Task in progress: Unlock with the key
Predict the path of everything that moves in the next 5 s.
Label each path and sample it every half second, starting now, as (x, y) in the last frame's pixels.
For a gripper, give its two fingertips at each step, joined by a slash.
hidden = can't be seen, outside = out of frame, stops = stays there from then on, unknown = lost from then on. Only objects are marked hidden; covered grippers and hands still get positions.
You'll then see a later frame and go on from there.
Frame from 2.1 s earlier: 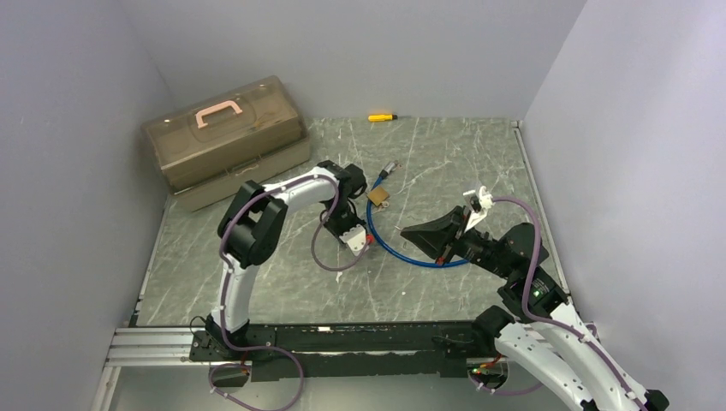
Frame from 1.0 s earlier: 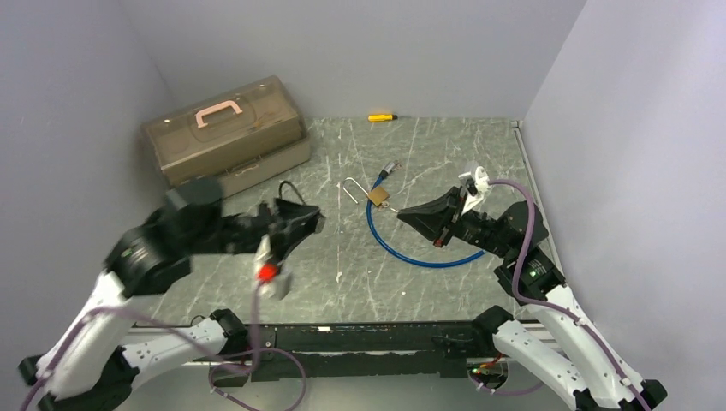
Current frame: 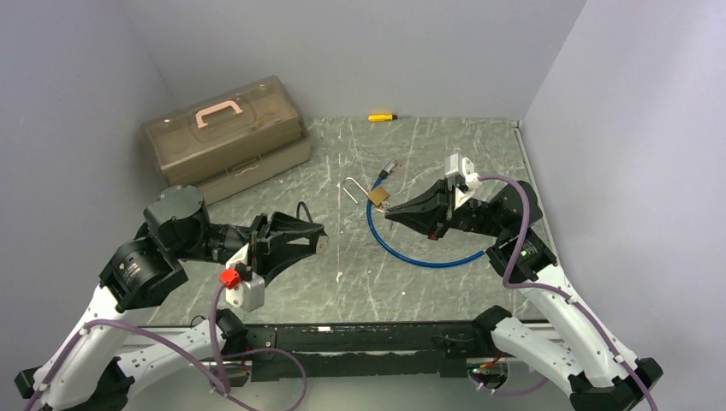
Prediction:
black cable padlock: (311, 230) (312, 211) (314, 191) (314, 187) (311, 191) (310, 191) (310, 191) (307, 190) (302, 188) stops
small silver key: (382, 211) (374, 206) (365, 201) (355, 194) (347, 193) (342, 199) (340, 200) (337, 199) (332, 197) stops
robot's left gripper: (323, 231)/(322, 246) (334, 193)/(335, 205) (333, 186)/(335, 197) (334, 188)/(336, 201) (330, 190)/(331, 203) (329, 190)/(331, 203) (329, 190)/(331, 202) (326, 188)/(328, 200) (324, 187)/(326, 199) stops
robot's right gripper: (387, 211)/(387, 211) (382, 210)/(382, 209) (366, 200)/(366, 200) (358, 189)/(358, 188) (349, 192)/(349, 191) (346, 196)/(346, 195) (344, 197)/(344, 197) (339, 197)/(339, 197) (337, 195)/(337, 195) stops

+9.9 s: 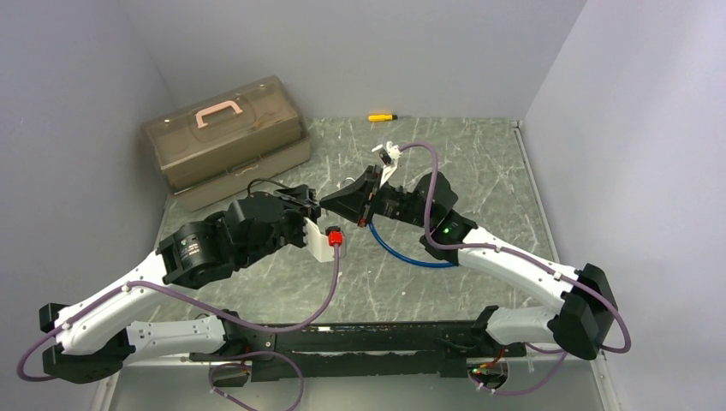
black cable padlock: (285, 194) (284, 199) (280, 201) (279, 200) (318, 204) (331, 213) (326, 211) (330, 211) (334, 219) (345, 245) (349, 247)
small silver key: (318, 203) (318, 211) (313, 212) (312, 211) (349, 221) (360, 230) (378, 219) (360, 228) (371, 233) (390, 231) (391, 230)
robot's left gripper: (311, 192)/(311, 204) (311, 200)/(310, 212) (305, 201)/(305, 213) (307, 199)/(306, 211) (339, 204)/(339, 217) (354, 217)/(352, 229) (349, 212)/(349, 224) (352, 208)/(352, 221) (354, 220)/(352, 233) (364, 259)/(357, 270) (367, 262)/(360, 272)
robot's right gripper: (319, 202)/(319, 201) (319, 209)/(319, 208) (312, 212)/(312, 211) (314, 210)/(314, 209) (350, 217)/(351, 216) (365, 227)/(365, 226) (381, 217)/(382, 216) (363, 228)/(363, 227) (376, 232)/(376, 231) (391, 229)/(392, 229) (392, 229)/(393, 228)

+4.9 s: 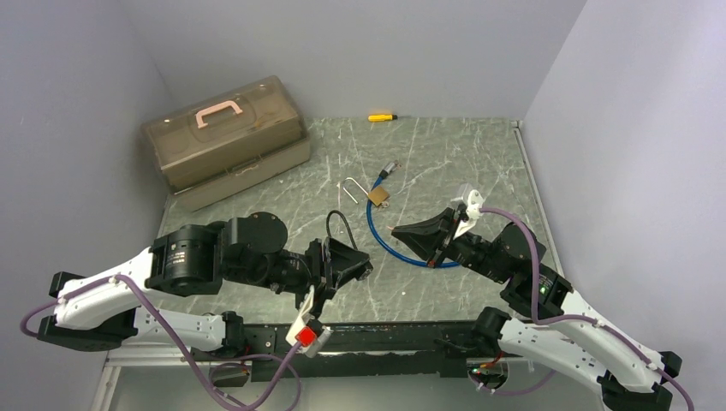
black cable padlock: (348, 248) (354, 246) (360, 245) (363, 245) (364, 245) (363, 245) (356, 238) (324, 203) (326, 205) stops
small silver key: (391, 230) (390, 228) (388, 225) (388, 225) (389, 225) (388, 224) (385, 222) (383, 215) (372, 215) (365, 215) (362, 215)
robot's left gripper: (367, 262)/(360, 272) (370, 253)/(364, 263) (378, 255)/(373, 267) (381, 259)/(377, 271) (382, 259)/(377, 271) (384, 264)/(379, 274) (380, 260)/(376, 268) (343, 204)/(344, 216) (347, 205)/(348, 218) stops
robot's right gripper: (392, 229)/(393, 228) (395, 229)/(395, 228) (390, 226)/(391, 225) (391, 225)/(391, 225) (391, 225)/(392, 225) (389, 225)/(390, 224) (388, 222)/(389, 221) (384, 217)/(384, 216) (368, 220)/(368, 219) stops

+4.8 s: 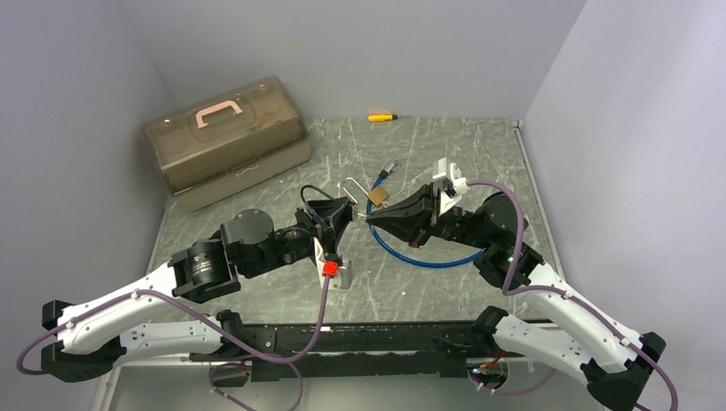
black cable padlock: (329, 203) (331, 202) (331, 202) (331, 201) (331, 201) (330, 200) (324, 196) (314, 192) (310, 191) (314, 197) (319, 200)
small silver key: (362, 215) (362, 216) (362, 215) (363, 215) (363, 214) (361, 213) (356, 208) (347, 201) (343, 200) (346, 209) (350, 214)
robot's left gripper: (349, 203)/(351, 215) (351, 202)/(353, 214) (351, 200)/(352, 212) (351, 200)/(353, 212) (351, 200)/(353, 212) (351, 200)/(353, 212) (346, 196)/(348, 208) (339, 190)/(341, 202) (333, 189)/(335, 200) (338, 203)/(338, 214) (346, 202)/(346, 213)
robot's right gripper: (368, 215)/(368, 214) (367, 215)/(367, 214) (367, 214)/(367, 213) (368, 214)/(368, 213) (369, 213)/(369, 212) (365, 211)/(365, 210) (359, 207)/(359, 206) (349, 201)/(350, 200) (344, 199)/(344, 199) (347, 210)/(348, 210) (353, 212)/(353, 212)

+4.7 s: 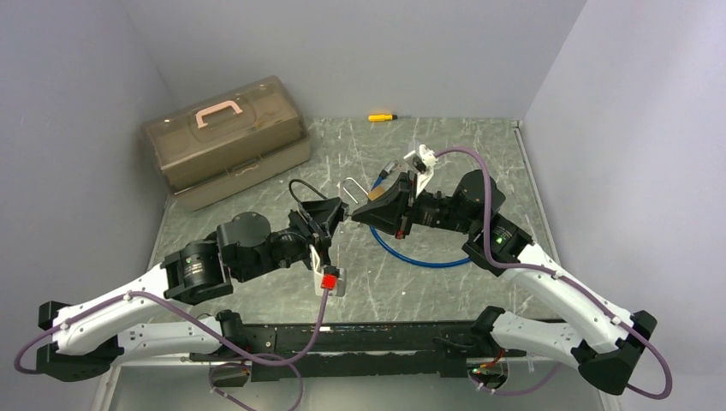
black cable padlock: (319, 201) (320, 200) (321, 199) (317, 196) (323, 201) (326, 201) (334, 211) (318, 245) (309, 274) stops
small silver key: (349, 215) (351, 214) (352, 214) (347, 210) (347, 211) hidden hidden hidden hidden (351, 298) (352, 300)
robot's left gripper: (343, 205)/(342, 216) (346, 197)/(347, 208) (348, 202)/(348, 212) (345, 202)/(345, 212) (352, 207)/(352, 216) (354, 204)/(355, 214) (358, 206)/(359, 217) (325, 252)/(323, 263) (328, 275)/(323, 291) (321, 203)/(322, 239) (257, 219)/(272, 248)
robot's right gripper: (351, 214)/(351, 213) (354, 209)/(354, 208) (353, 212)/(353, 211) (348, 210)/(348, 209) (344, 209)/(344, 209) (344, 224)/(351, 201) (361, 219)/(372, 200) (376, 273)/(385, 260) (375, 266)/(385, 255) (368, 279)/(376, 270) (339, 300)/(345, 288)

